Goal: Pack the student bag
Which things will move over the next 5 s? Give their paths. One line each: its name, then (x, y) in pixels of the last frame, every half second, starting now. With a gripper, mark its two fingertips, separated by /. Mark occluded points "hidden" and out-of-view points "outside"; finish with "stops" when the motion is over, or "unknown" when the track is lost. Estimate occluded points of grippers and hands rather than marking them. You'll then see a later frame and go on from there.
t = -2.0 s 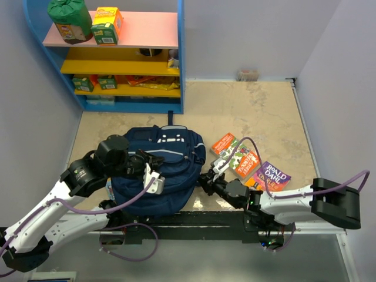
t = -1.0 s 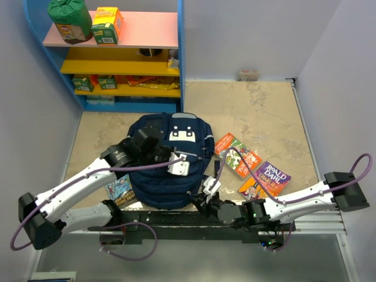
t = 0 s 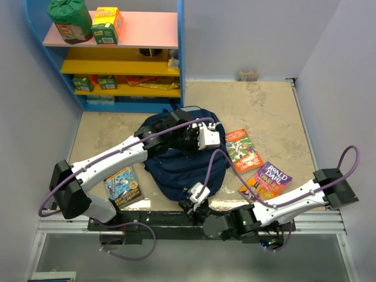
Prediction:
robot's left gripper: (204, 149)/(204, 149) (204, 148)/(204, 148) (204, 147)/(204, 148) (203, 148)/(203, 148) (203, 149)/(203, 149) (204, 148)/(204, 148) (205, 149)/(205, 150) (207, 140)/(207, 140) (205, 140)/(205, 140) (206, 135)/(206, 135) (202, 133)/(202, 133)
robot's right gripper: (179, 203)/(179, 203) (181, 205)/(190, 199) (176, 201)/(186, 198) (176, 189)/(185, 187) (179, 189)/(180, 189) (169, 193)/(169, 193) (162, 187)/(162, 187) (170, 185)/(170, 185) (162, 182)/(162, 182) (169, 186)/(179, 182) (193, 179)/(202, 177)

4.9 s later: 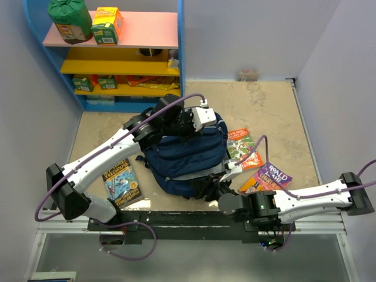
navy blue backpack: (185, 152) (175, 152) (170, 153) (170, 153) (169, 154) (169, 154) (169, 154) (172, 155) stops
orange and green Treehouse book: (243, 151) (242, 150) (242, 150) (242, 150) (243, 149) (244, 147) (236, 147) (235, 148) (225, 170) (219, 185) (209, 189)
robot's left gripper: (202, 133)/(202, 133) (185, 129)/(185, 130) (177, 132)/(177, 132) (177, 134)/(177, 135) (176, 137)/(176, 137) (176, 137)/(176, 137) (177, 136)/(177, 136) (184, 140)/(184, 140) (186, 136)/(186, 136) (187, 127)/(187, 128) (188, 129)/(188, 129)
robot's right gripper: (191, 180)/(200, 179) (203, 160)/(220, 165) (220, 139)/(240, 142) (223, 141)/(242, 140) (228, 141)/(241, 141) (233, 137)/(233, 137) (236, 127)/(236, 127) (245, 130)/(245, 130) (234, 159)/(234, 159) (229, 172)/(229, 172) (198, 183)/(198, 183)

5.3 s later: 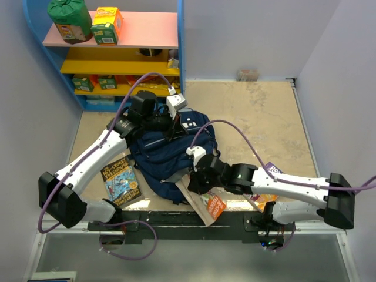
orange and green Treehouse book: (201, 196) (198, 192) (195, 189) (193, 189) (190, 184) (183, 173) (180, 169) (178, 169) (177, 168) (175, 169) (176, 162)
robot's left gripper: (188, 132)/(188, 132) (186, 139)/(186, 139) (185, 140)/(185, 140) (184, 141)/(184, 141) (182, 144)/(182, 144) (182, 143)/(183, 143) (183, 137)/(183, 137) (184, 142)/(184, 142) stops
robot's right gripper: (190, 187)/(190, 187) (167, 184)/(181, 173) (206, 195)/(206, 195) (216, 211)/(216, 211) (207, 201)/(207, 201) (202, 177)/(202, 177) (193, 170)/(197, 171) (194, 172)/(203, 174) (186, 170)/(195, 173) (187, 173)/(187, 173) (193, 164)/(193, 164)

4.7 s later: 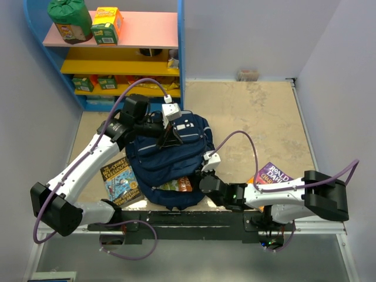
orange and green Treehouse book: (175, 170) (177, 157) (178, 156) (177, 156) (177, 156) (176, 156) (176, 156) (176, 156) (175, 156) stops
robot's left gripper: (183, 142)/(183, 142) (183, 142)/(183, 142) (181, 138)/(181, 138) (180, 138)/(180, 138) (179, 139)/(179, 139) (179, 138)/(179, 139) (178, 140)/(178, 140) (178, 140)/(178, 141) (174, 139)/(174, 139) stops
robot's right gripper: (188, 174)/(188, 173) (196, 156)/(196, 156) (201, 150)/(211, 153) (226, 158)/(242, 170) (243, 165)/(260, 175) (241, 167)/(254, 174) (243, 168)/(258, 179) (245, 176)/(256, 182) (235, 185)/(243, 191) (231, 157)/(244, 172) (279, 152)/(290, 168)

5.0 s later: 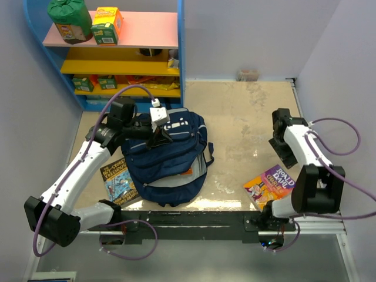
purple and orange Roald Dahl book: (271, 187) (271, 187) (271, 187) (257, 185) (245, 185) (243, 185) (242, 186) (243, 187) (243, 187) (243, 187) (240, 187)
robot's right gripper: (278, 152)/(289, 168) (305, 166)/(312, 184) (299, 174)/(305, 191) (278, 166)/(289, 180) (241, 152)/(254, 165) (250, 151)/(265, 164) (247, 162)/(262, 175) (248, 165)/(262, 180) (254, 159)/(270, 173) (240, 172)/(258, 181) (226, 179)/(245, 187)

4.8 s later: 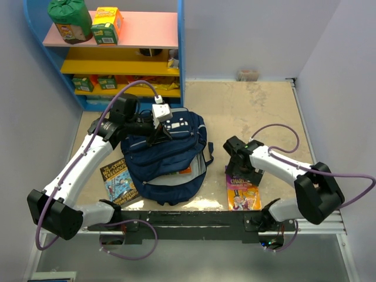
purple and orange Roald Dahl book: (243, 187) (233, 185) (228, 180) (232, 165) (232, 165) (232, 166) (229, 165) (224, 163) (215, 164) (213, 162) (212, 161)
robot's right gripper: (232, 177)/(251, 185) (218, 178)/(235, 187) (221, 167)/(235, 181) (230, 137)/(244, 151) (236, 149)/(252, 159) (234, 152)/(247, 162) (234, 156)/(246, 167) (225, 154)/(237, 163) (219, 160)/(229, 166) (217, 156)/(226, 161) (214, 159)/(223, 164)

